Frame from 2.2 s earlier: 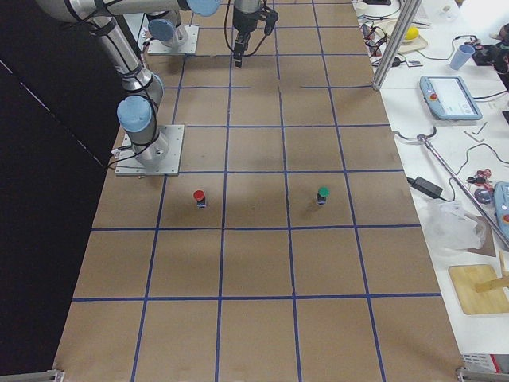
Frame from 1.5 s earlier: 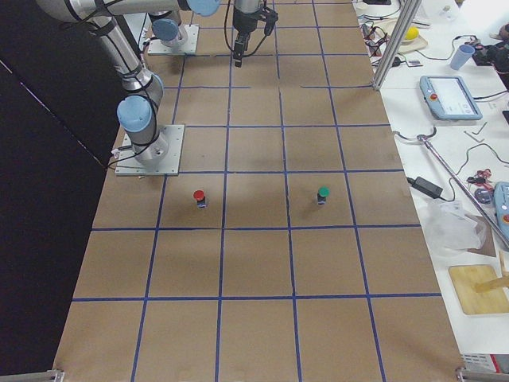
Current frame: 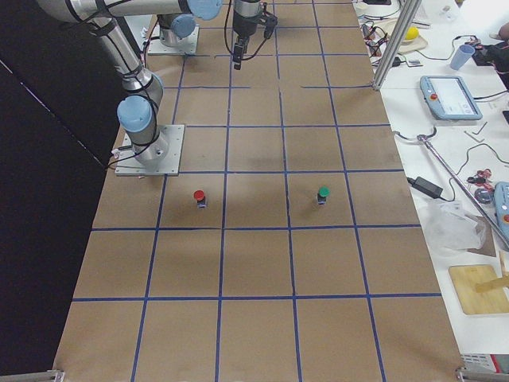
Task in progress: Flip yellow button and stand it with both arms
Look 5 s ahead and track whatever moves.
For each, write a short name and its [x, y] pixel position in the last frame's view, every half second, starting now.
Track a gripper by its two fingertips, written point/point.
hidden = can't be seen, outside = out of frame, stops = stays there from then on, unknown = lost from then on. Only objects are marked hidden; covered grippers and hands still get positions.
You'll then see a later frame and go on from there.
robot's left gripper: outside outside [268, 4]/[254, 2] [267, 5]/[252, 3] [265, 5]/[251, 4] [265, 6]/[252, 5] [262, 6]/[256, 6] [263, 2]/[256, 3] [259, 6]/[252, 5] [254, 6]/[249, 2] outside
robot's right gripper: [243, 54]/[237, 69] [244, 55]/[238, 69] [245, 57]/[238, 72] [240, 64]/[233, 78] [234, 62]/[227, 77] [231, 54]/[223, 70] [227, 56]/[220, 71] [227, 57]/[219, 73] [231, 50]/[221, 66] [254, 25]/[234, 38] [264, 10]/[242, 20]

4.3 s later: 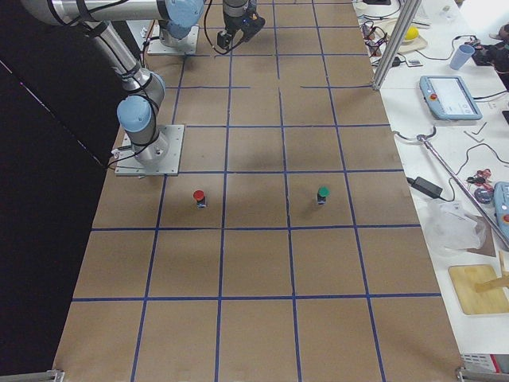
robot's left gripper: [255, 7]/[249, 4] [253, 2]/outside outside outside outside outside outside outside outside outside [257, 2]/outside
robot's right gripper: [244, 34]/[228, 49] [262, 15]/[241, 26] [265, 3]/[242, 12] outside/[242, 6] outside/[243, 6] outside/[241, 6] [258, 0]/[245, 4] [257, 1]/[247, 4] [257, 2]/[247, 5] [260, 29]/[251, 34] [252, 63]/[247, 72]

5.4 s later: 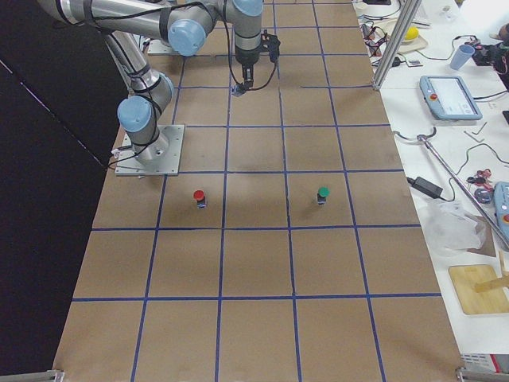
yellow push button: [239, 89] [240, 121] [243, 146] [248, 167] [251, 179] [252, 186] [254, 193] stops
robot's left gripper: [262, 5]/[257, 7] outside/[259, 5] outside outside/[262, 0] outside outside outside stops
robot's right gripper: [247, 79]/[247, 88] [245, 114]/[250, 122] [246, 144]/[253, 150] [248, 158]/[257, 164] [250, 177]/[259, 182] [247, 187]/[257, 191] [247, 187]/[256, 191] [249, 187]/[258, 191] [249, 188]/[262, 194] [245, 180]/[263, 193] [246, 145]/[259, 165]

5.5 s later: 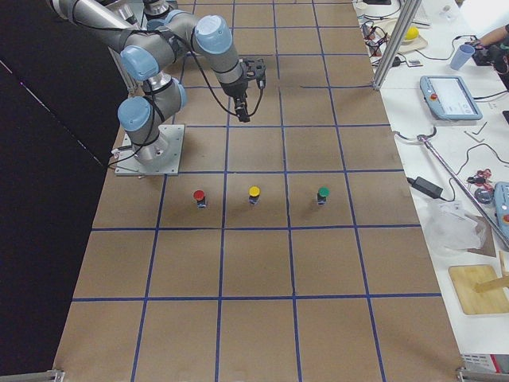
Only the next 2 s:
robot's right gripper: [244, 100]/[247, 121] [252, 85]/[251, 107] [268, 77]/[267, 100] [269, 58]/[265, 77] [257, 50]/[253, 65]

